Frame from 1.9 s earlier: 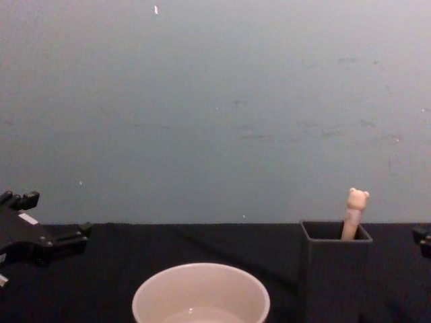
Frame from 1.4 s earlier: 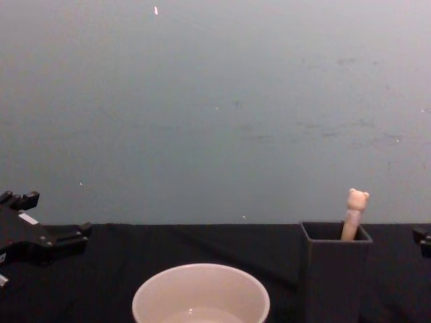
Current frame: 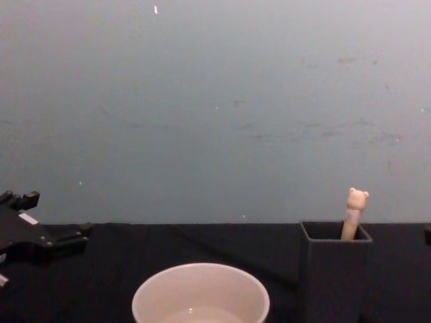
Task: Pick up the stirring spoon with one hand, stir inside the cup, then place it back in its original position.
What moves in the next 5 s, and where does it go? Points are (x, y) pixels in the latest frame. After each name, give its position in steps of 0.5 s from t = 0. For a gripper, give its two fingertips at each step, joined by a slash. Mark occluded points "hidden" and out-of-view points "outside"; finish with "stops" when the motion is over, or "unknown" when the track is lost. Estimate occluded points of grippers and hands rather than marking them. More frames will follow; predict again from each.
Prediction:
metal spoon with bear-shaped handle: (344, 257) (344, 257) (344, 257) (344, 257) (344, 257) (344, 257) (344, 257) (347, 258) (348, 258) (349, 242) (352, 197)
robot's right gripper: outside (386, 224)/outside (352, 210)/(396, 192) (338, 208)/(381, 195) (336, 211)/(378, 199) (336, 211)/(378, 200) (339, 209)/(372, 200) (350, 206)/(364, 203) (353, 206)/(363, 203) (356, 195)/(365, 193) (369, 143)/(379, 143)

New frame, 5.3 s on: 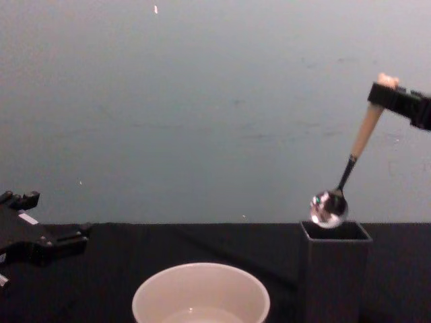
metal spoon with bear-shaped handle: (355, 153) (309, 143) (264, 195) (224, 255) (201, 283) (191, 281) (205, 264) (224, 257) (210, 268) (200, 267) (209, 255)
robot's right gripper: (377, 92)/(386, 92) (336, 74)/(345, 76) (265, 125)/(275, 124) (227, 193)/(237, 187) (195, 228)/(206, 220) (178, 226)/(188, 219) (194, 200)/(204, 195) (223, 195)/(233, 191) (211, 205)/(221, 200) (174, 207)/(185, 202) (186, 196)/(197, 193)

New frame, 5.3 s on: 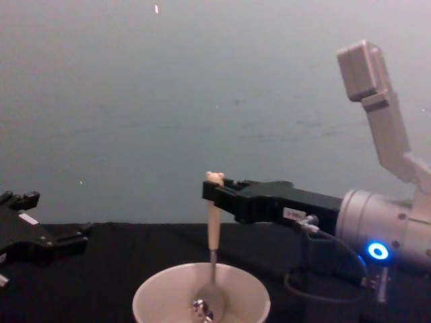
metal spoon with bear-shaped handle: (213, 248) (217, 262) (206, 271) (189, 260) (203, 253) (214, 263) (208, 269) (211, 261) (215, 257) (218, 264) (214, 255)
robot's right gripper: (210, 190)/(219, 187) (231, 195)/(240, 192) (202, 208)/(212, 204) (179, 196)/(190, 193) (200, 190)/(210, 187) (217, 198)/(226, 195) (190, 210)/(200, 206) (181, 203)/(191, 200) (215, 195)/(225, 193) (215, 202)/(225, 199) (212, 192)/(222, 191)

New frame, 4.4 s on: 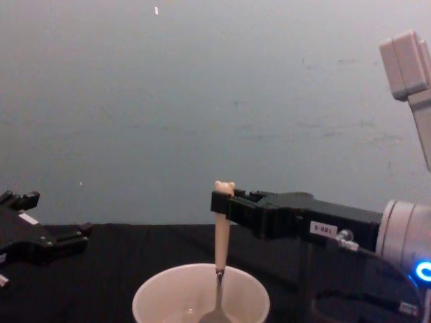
metal spoon with bear-shaped handle: (220, 265) (211, 259) (229, 235) (260, 195) (298, 162) (335, 149) (351, 160) (349, 191) (343, 225) (341, 243) (340, 249)
robot's right gripper: (220, 201)/(229, 198) (211, 195)/(221, 193) (231, 175)/(241, 174) (265, 130)/(276, 132) (311, 96)/(321, 100) (358, 84)/(368, 88) (372, 95)/(383, 98) (364, 128)/(375, 131) (354, 170)/(364, 172) (352, 190)/(362, 192) (350, 194)/(360, 196)

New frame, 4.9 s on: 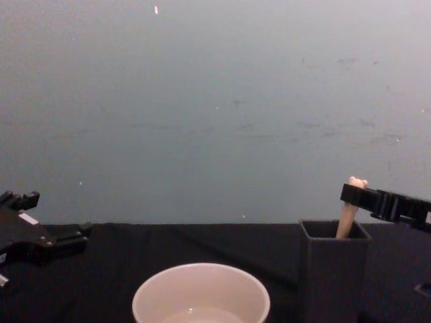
metal spoon with bear-shaped handle: (340, 248) (342, 252) (343, 257) stops
robot's right gripper: (350, 194)/(360, 196) (350, 194)/(360, 196) (338, 192)/(368, 196) (330, 191)/(377, 197) (363, 121)/(422, 122) (407, 195)/outside (412, 228)/outside stops

